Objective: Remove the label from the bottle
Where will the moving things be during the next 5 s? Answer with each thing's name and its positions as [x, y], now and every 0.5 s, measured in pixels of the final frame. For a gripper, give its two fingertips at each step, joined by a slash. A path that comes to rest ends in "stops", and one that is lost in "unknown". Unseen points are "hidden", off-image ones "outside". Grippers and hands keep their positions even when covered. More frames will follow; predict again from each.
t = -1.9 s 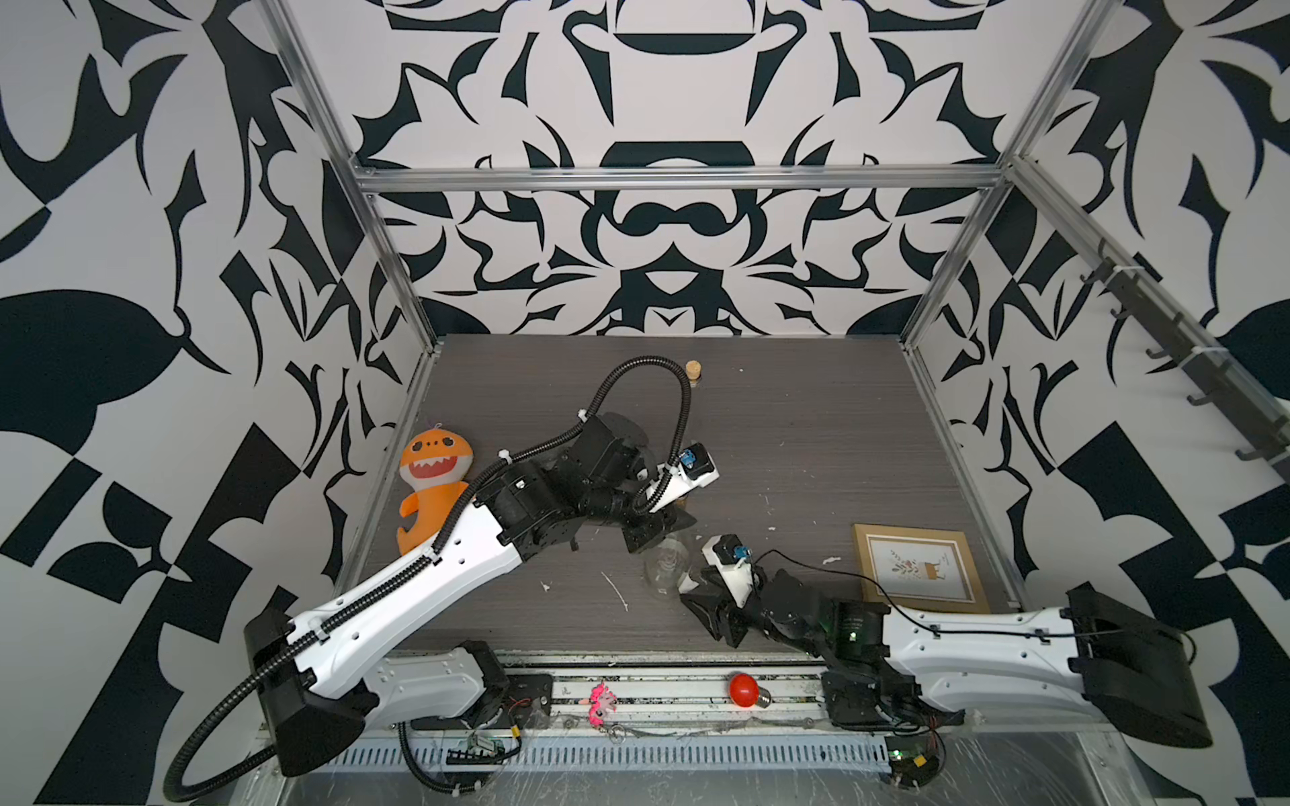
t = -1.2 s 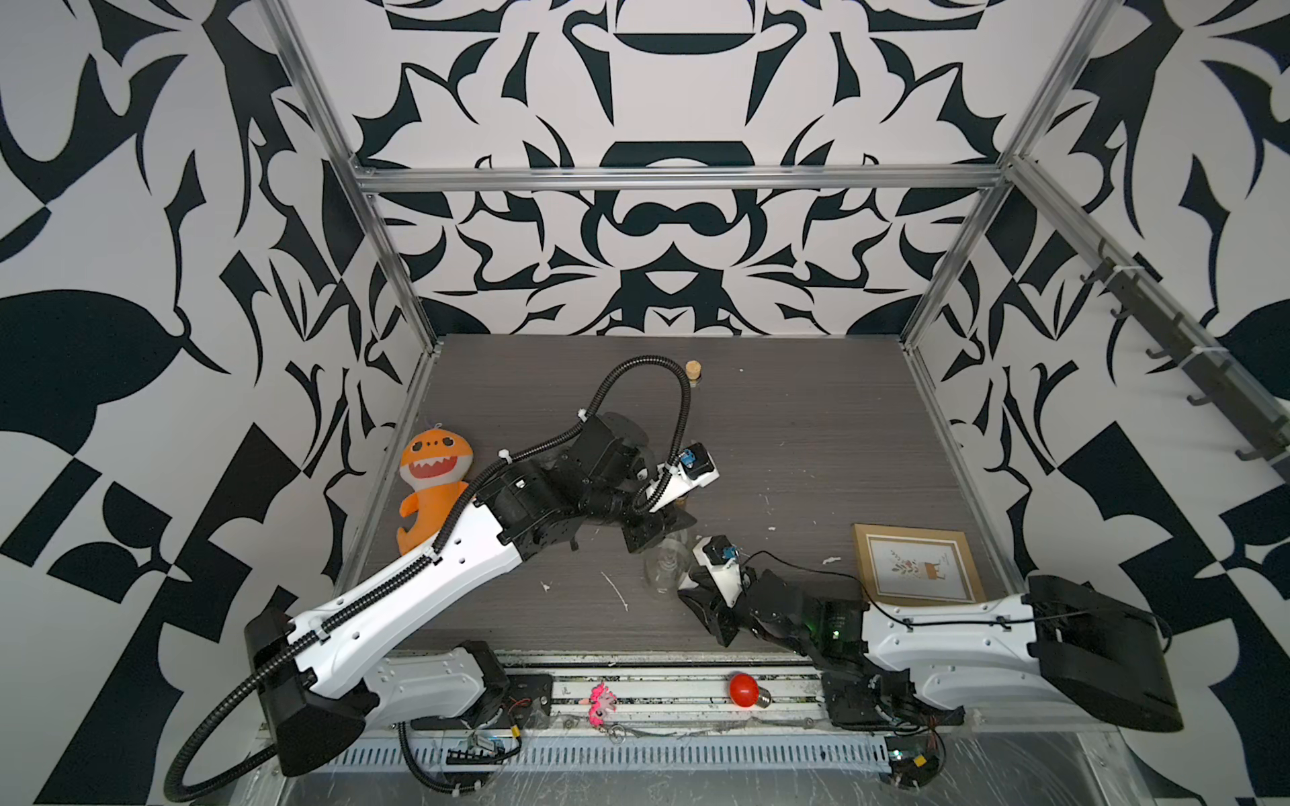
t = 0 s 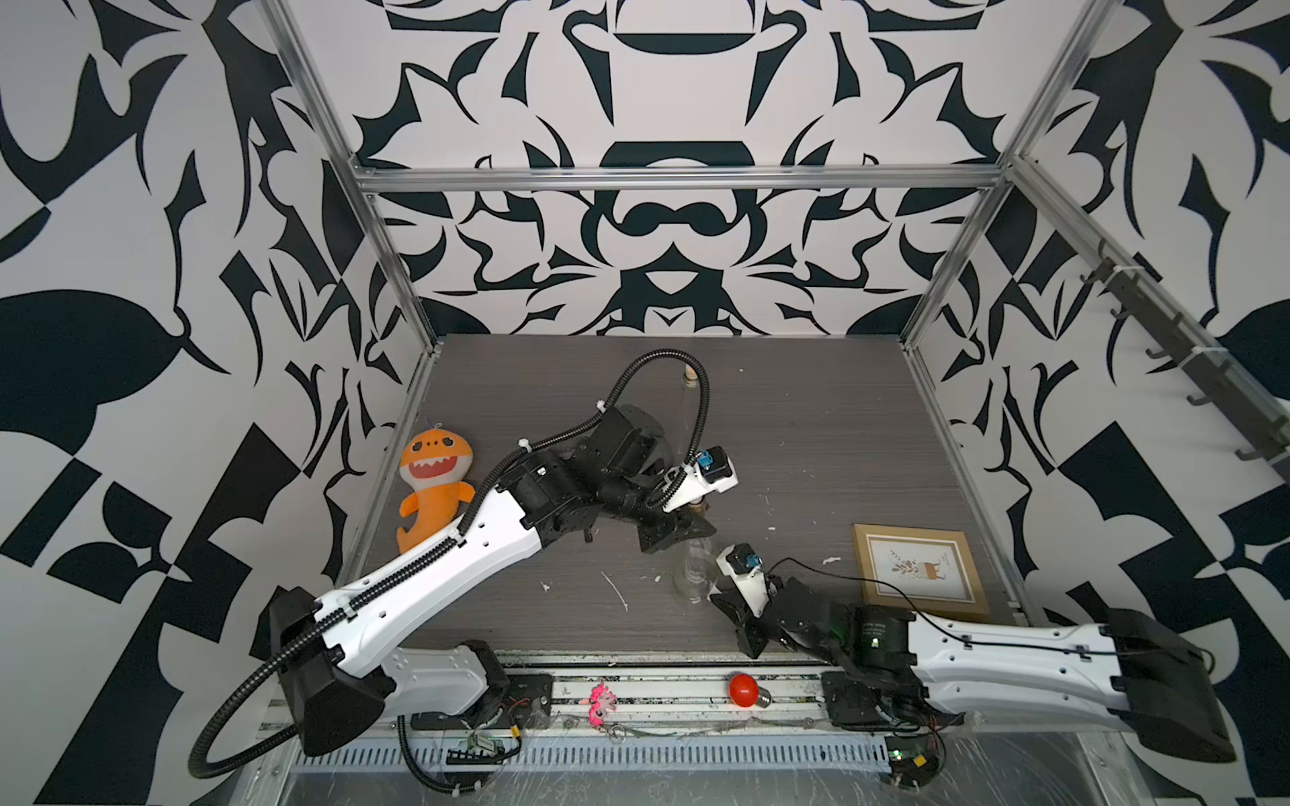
clear corked glass bottle: [693, 558] [706, 562] [710, 560] [700, 558] [692, 556] [688, 558] [689, 551] [690, 539] [697, 527] [692, 526] [673, 539]
yellow label with tape: [709, 586] [722, 590] [726, 588] [714, 586] [708, 584] [706, 584] [704, 582] [705, 582] [697, 579] [682, 580] [679, 586]
robot's left gripper: [707, 514]/[712, 535] [716, 519]/[720, 540] [719, 518]/[723, 538] [712, 517]/[717, 537] [701, 514]/[715, 550] [688, 499]/[715, 557] [678, 488]/[707, 550] [668, 522]/[696, 574] stops
robot's right gripper: [707, 597]/[707, 597] [720, 601]/[720, 601] [730, 595]/[730, 595] [713, 596]/[713, 596] [707, 593]/[707, 593] [702, 593]/[702, 593] [701, 592]/[701, 592] [702, 590]/[702, 590] [696, 588]/[696, 588] [675, 595]/[675, 595] [672, 603]/[672, 603]

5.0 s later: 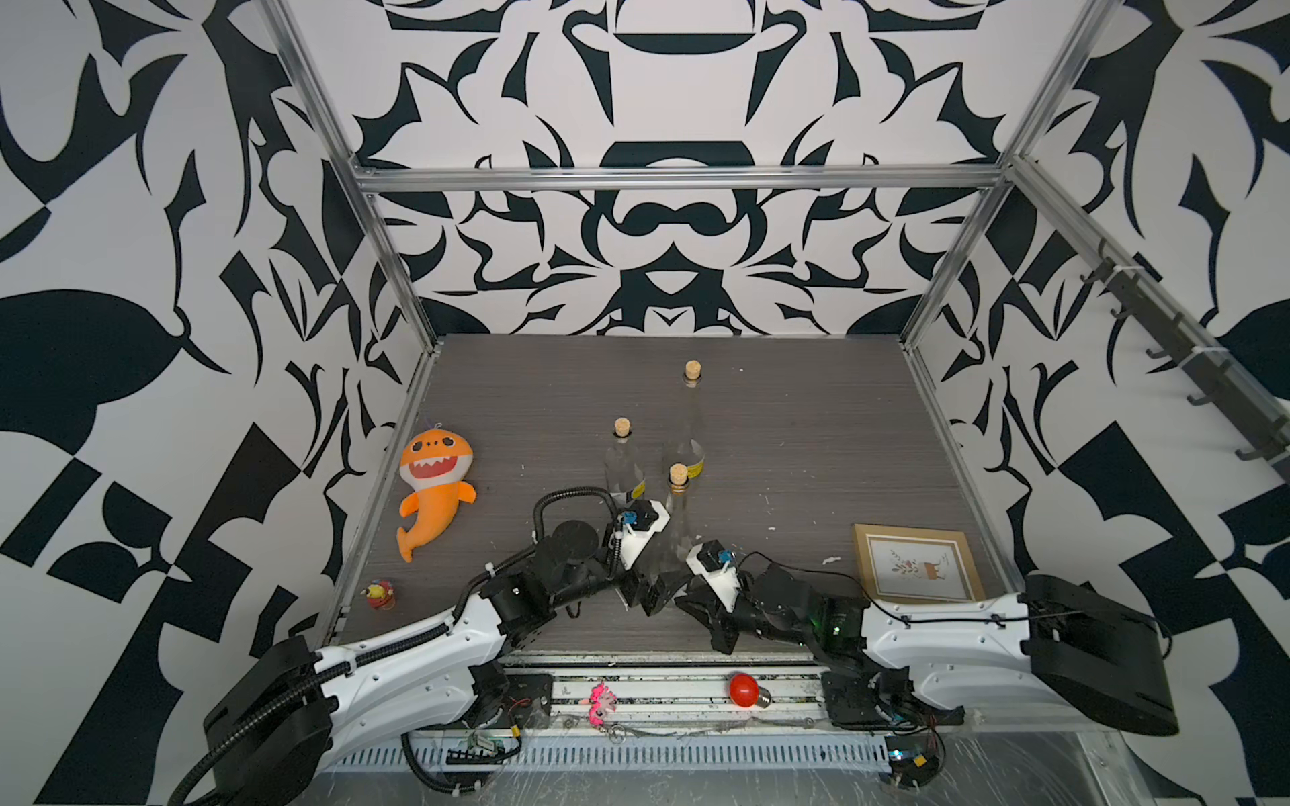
robot's right gripper: [672, 603]/[672, 603] [678, 606]/[678, 606] [676, 604]/[676, 604] [675, 605]/[675, 605] [674, 607]/[674, 607] [672, 612]/[672, 612] [675, 616]/[675, 616] [691, 621]/[691, 621] [682, 621]/[682, 621] [676, 617]/[676, 617] [671, 617]/[671, 617]

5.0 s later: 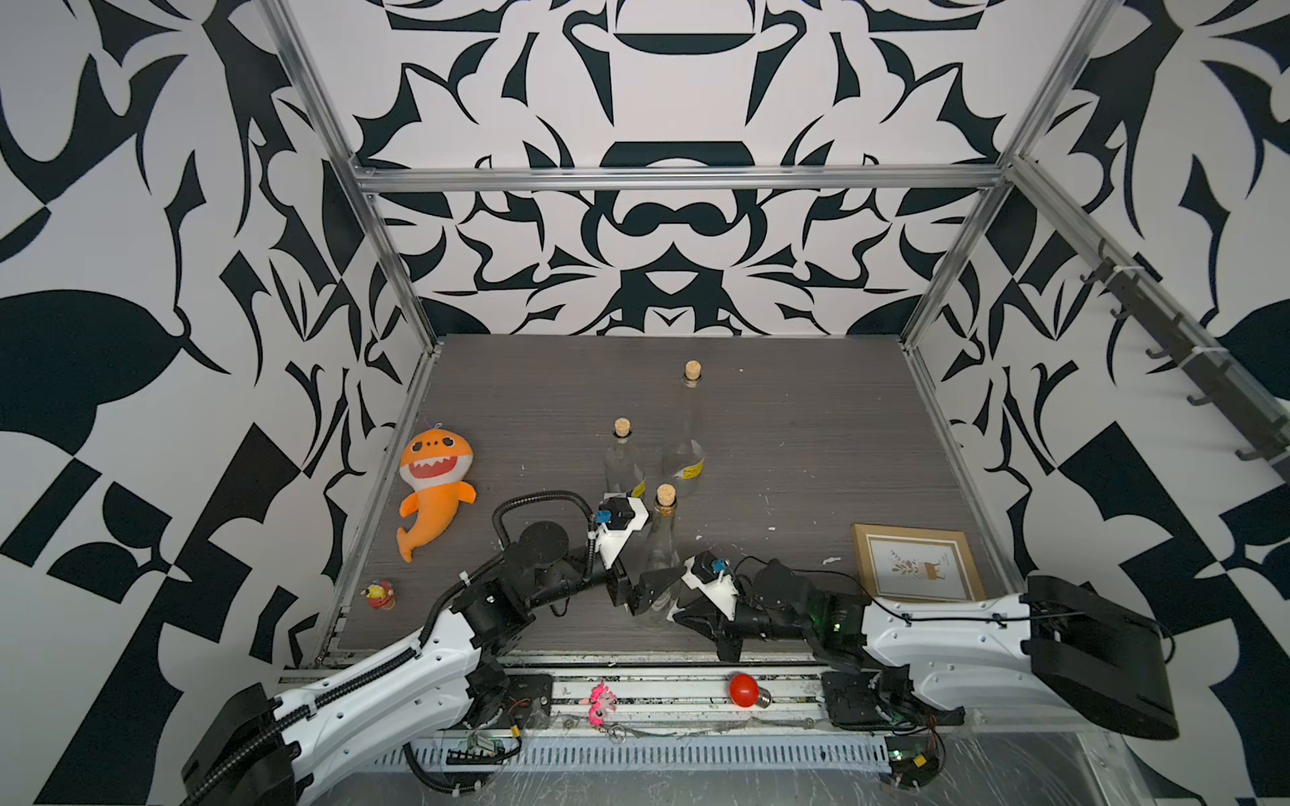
yellow label with tape: [673, 607] [667, 604] [663, 609] [680, 607] [694, 607] [699, 607] [685, 604] [676, 609] [669, 613] [670, 610] [680, 611]
robot's left gripper: [657, 516]/[685, 569] [662, 521]/[681, 553] [663, 515]/[679, 541] [664, 523]/[678, 552] [668, 525]/[679, 555] [668, 526]/[679, 555] [678, 517]/[689, 545] [657, 497]/[686, 551] [656, 471]/[689, 522] [677, 487]/[685, 502] [685, 500]/[691, 517]
robot's right gripper: [671, 617]/[671, 617] [665, 616]/[665, 616] [661, 617]/[661, 617] [674, 621]/[674, 621] [697, 616]/[697, 616] [700, 615]/[700, 615] [682, 617]/[682, 617] [671, 622]/[671, 622] [667, 627]/[667, 627] [664, 622]/[664, 622] [680, 623]/[680, 623]

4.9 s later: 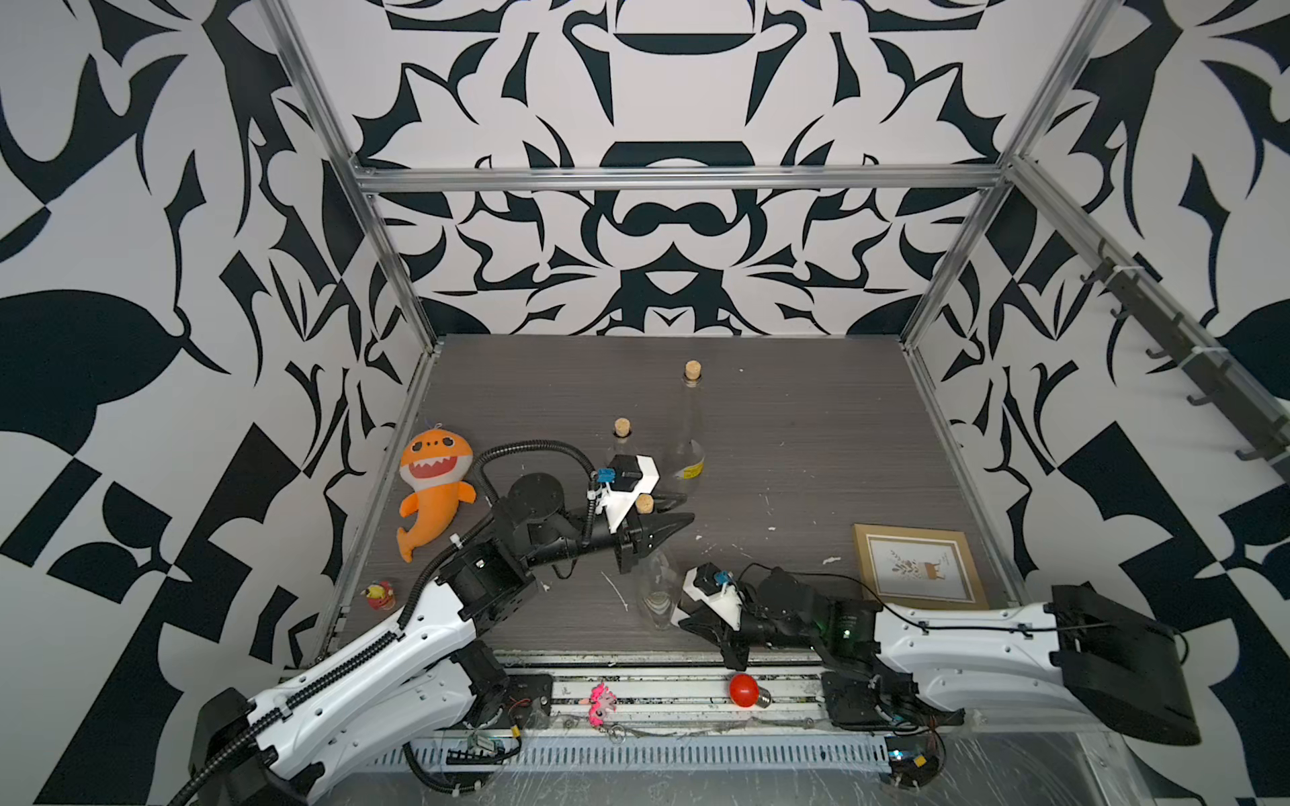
yellow label with tape: [677, 613] [694, 604] [708, 594] [711, 588] [705, 583] [700, 588] [701, 582] [700, 578] [701, 572] stops
robot's left gripper: [685, 499]/[692, 515] [686, 504]/[692, 522] [682, 506]/[688, 525] [680, 507]/[686, 526] [679, 513]/[684, 532] [687, 512]/[690, 530] [701, 512]/[699, 531] [702, 517]/[700, 535] [705, 516]/[702, 535] [707, 519]/[704, 538] [705, 534]/[701, 552]
robot's right gripper: [676, 623]/[676, 623] [698, 614]/[698, 614] [712, 601]/[712, 601] [716, 594]/[716, 594] [720, 585]/[720, 585] [714, 586]/[714, 586] [709, 578]/[709, 578] [705, 570]/[705, 570] [706, 563]/[706, 563] stops

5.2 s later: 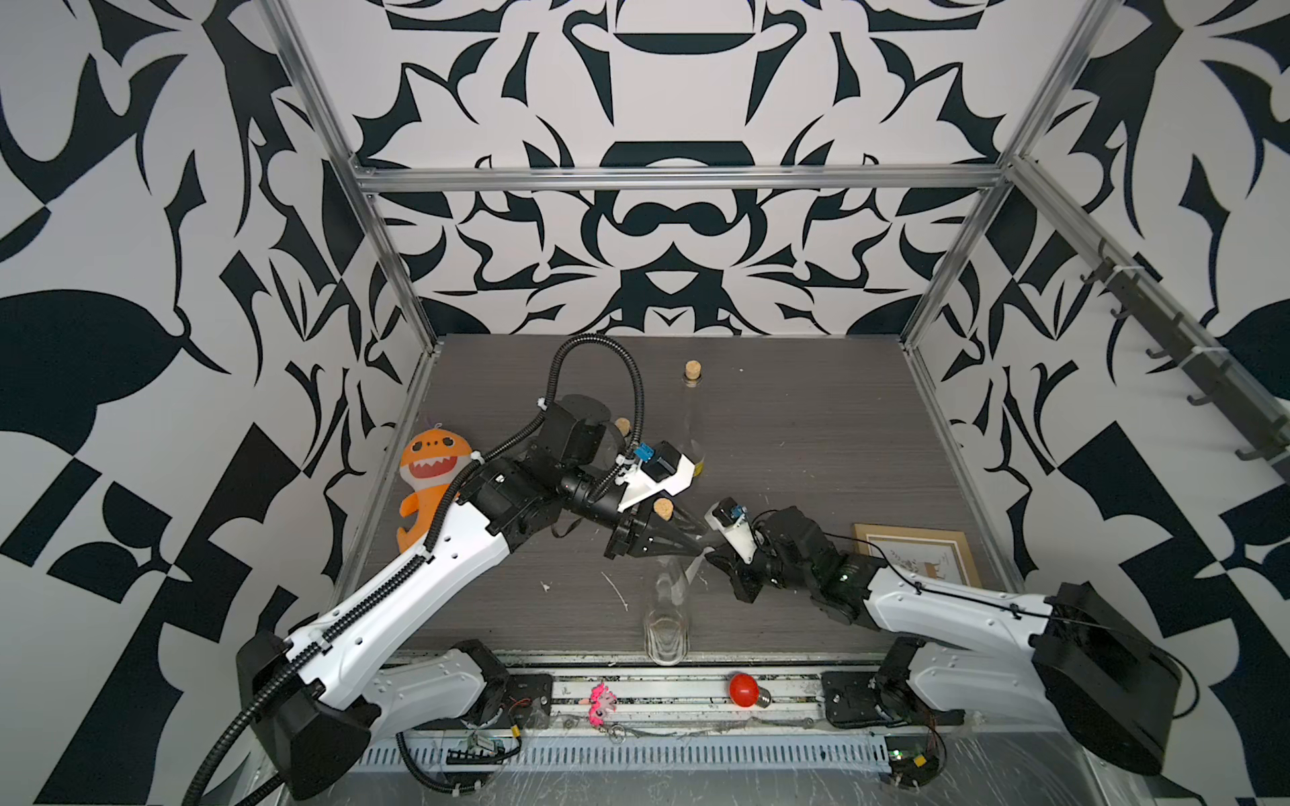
clear corked glass bottle: [665, 592] [665, 592] [653, 602] [653, 598] [653, 584] [655, 574] [655, 568] stops
yellow label with tape: [693, 566] [687, 558] [697, 510] [752, 491] [785, 473] [792, 457] [800, 447] hidden [796, 488] stops
robot's left gripper: [705, 535]/[701, 553] [705, 537]/[699, 556] [702, 550]/[694, 569] [699, 546]/[693, 566] [699, 525]/[698, 544] [696, 520]/[696, 540] [696, 514]/[697, 533] stops
robot's right gripper: [704, 553]/[704, 553] [698, 544]/[698, 544] [701, 536]/[701, 536] [739, 514]/[739, 514] [781, 488]/[784, 488] [781, 469]/[811, 469] [792, 459]/[831, 460] [790, 486]/[830, 485] [772, 482]/[810, 481] [781, 474]/[822, 470] [790, 432]/[833, 426]

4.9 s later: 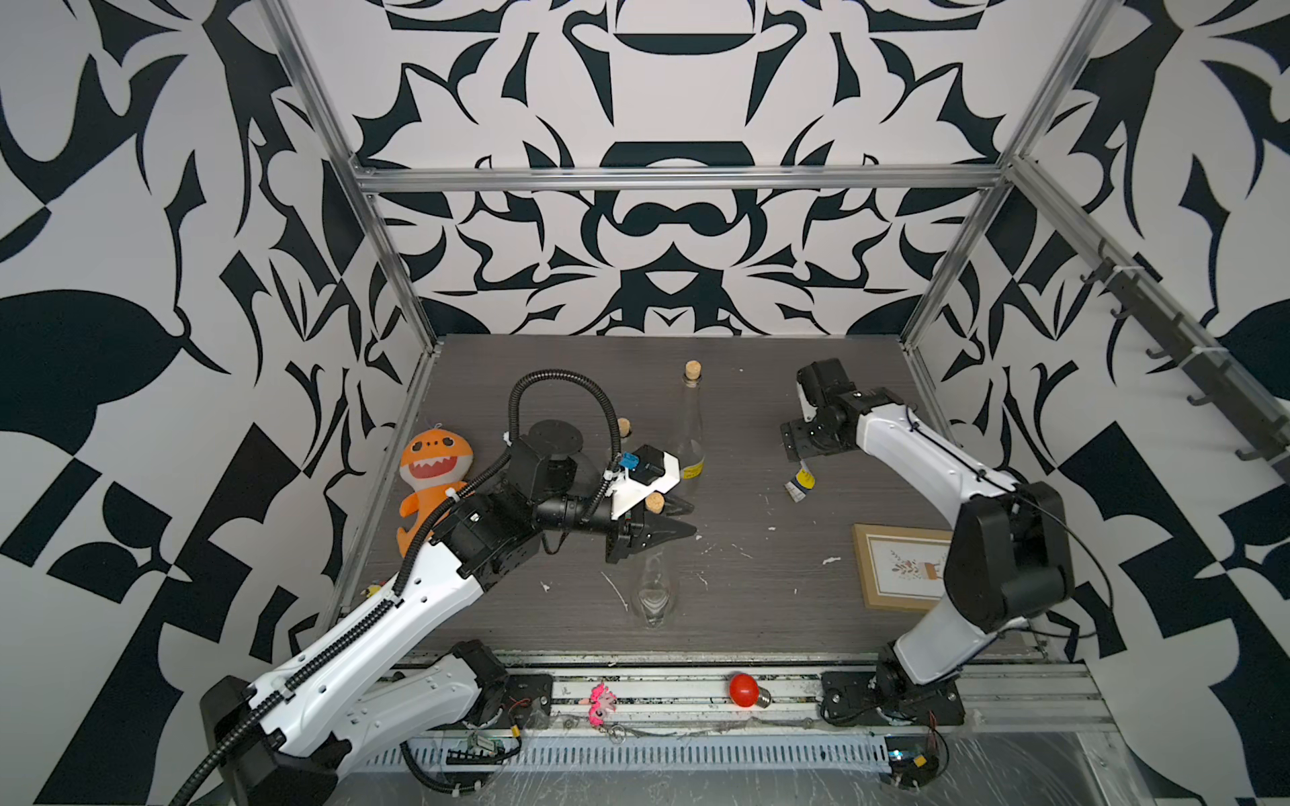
clear corked glass bottle: [653, 564] [647, 556] [639, 552] [583, 520] [539, 472] [548, 436] [562, 415] [572, 413] stops
robot's left gripper: [693, 512]/[695, 530] [682, 498]/[686, 517] [669, 487]/[676, 505] [615, 462]/[626, 477] [546, 394]/[562, 401] [536, 357]/[549, 362] [557, 334]/[569, 339] [573, 332]/[585, 339] [564, 314]/[605, 336] [540, 291]/[590, 321] [584, 400]/[623, 437]
robot's right gripper: [791, 442]/[834, 435] [752, 470]/[781, 445] [693, 555]/[702, 502] [685, 538]/[701, 489] [690, 526]/[713, 482] [694, 523]/[719, 481] [692, 524]/[718, 483] [692, 525]/[718, 483] [700, 523]/[726, 482] stops

